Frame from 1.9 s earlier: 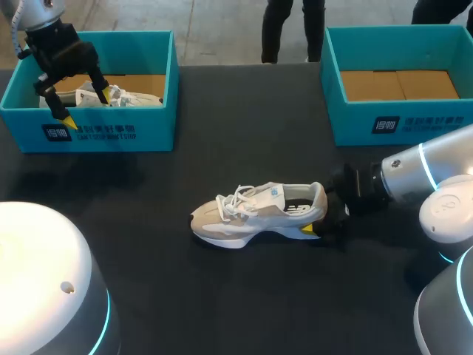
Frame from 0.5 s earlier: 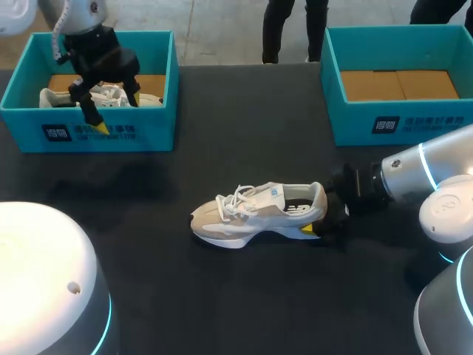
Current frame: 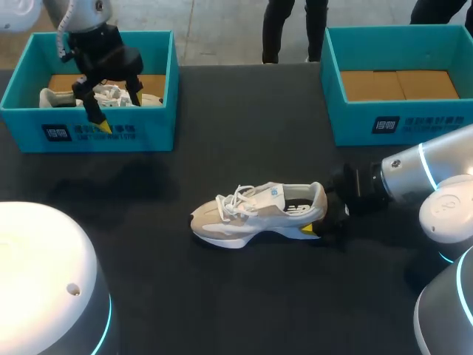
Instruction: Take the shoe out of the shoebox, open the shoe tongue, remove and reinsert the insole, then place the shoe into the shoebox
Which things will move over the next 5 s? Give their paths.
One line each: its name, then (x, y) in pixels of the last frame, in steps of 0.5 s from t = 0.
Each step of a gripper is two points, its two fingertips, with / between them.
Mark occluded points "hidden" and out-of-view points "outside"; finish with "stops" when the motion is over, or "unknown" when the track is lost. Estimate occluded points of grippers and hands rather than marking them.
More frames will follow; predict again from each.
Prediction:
robot's left gripper: (135, 106)/(109, 130) (135, 106)/(109, 130) (146, 101)/(131, 129) (163, 113)/(170, 143) (185, 123)/(209, 148) (195, 130)/(220, 153) (195, 130)/(222, 151) (203, 144)/(241, 157) (211, 157)/(251, 170) (228, 174)/(269, 185) (244, 179)/(285, 189)

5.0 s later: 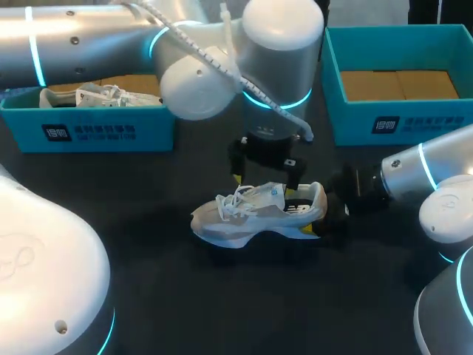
robot's left gripper: (244, 179)/(285, 189) (255, 178)/(294, 190) (255, 180)/(293, 193) (253, 185)/(290, 198) (253, 190)/(289, 204) (246, 188)/(281, 203) (239, 188)/(275, 200) (243, 187)/(262, 192) (251, 190)/(253, 190) (235, 187)/(236, 187) (211, 193)/(213, 193)

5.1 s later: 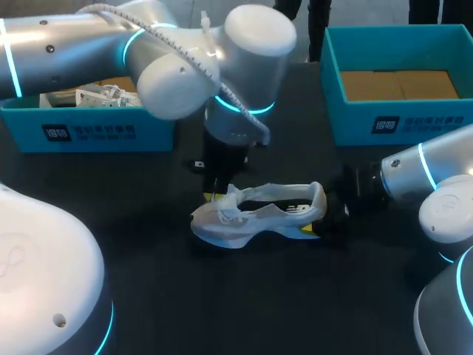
robot's left gripper: (210, 197)/(212, 197) (201, 207)/(203, 207) (195, 213)/(221, 214) (193, 203)/(232, 205) (206, 180)/(245, 190) (224, 159)/(257, 184) (247, 147)/(263, 177) (258, 158)/(259, 163) (258, 161)/(258, 161) (265, 162)/(265, 163) (271, 172)/(271, 172)

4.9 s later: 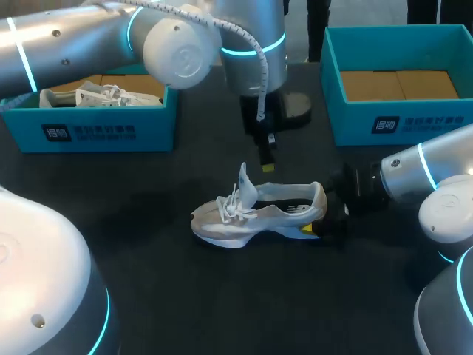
robot's left gripper: (269, 168)/(269, 169) (281, 185)/(281, 185) (288, 204)/(287, 205) (287, 217)/(287, 217) (283, 222)/(283, 224) (283, 219)/(282, 227) (283, 217)/(282, 225) (279, 215)/(279, 218) (279, 211)/(279, 212) (277, 205)/(277, 206) (275, 201)/(275, 202)

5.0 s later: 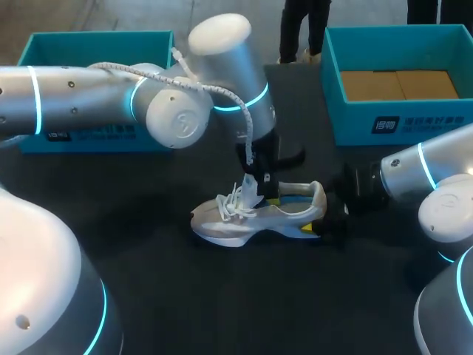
robot's left gripper: (275, 201)/(275, 202) (281, 196)/(281, 197) (287, 193)/(287, 194) (293, 192)/(293, 193) (298, 187)/(298, 188) (299, 185)/(299, 186) (298, 180)/(297, 190) (295, 179)/(294, 189) (295, 178)/(294, 187) (291, 182)/(291, 190) (294, 185)/(294, 185)

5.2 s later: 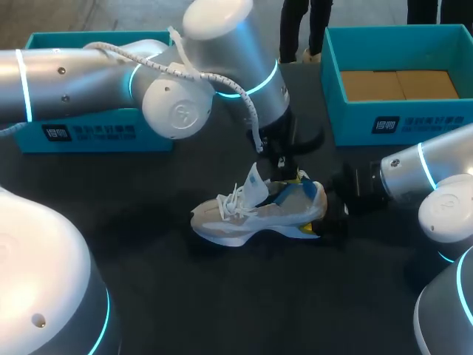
robot's left gripper: (295, 180)/(295, 181) (293, 169)/(293, 170) (291, 170)/(291, 170) (289, 172)/(289, 173) (287, 170)/(287, 170) (286, 166)/(286, 184) (293, 173)/(295, 191) (300, 176)/(303, 190) (297, 172)/(300, 184) (294, 173)/(297, 183) (296, 177)/(296, 179)

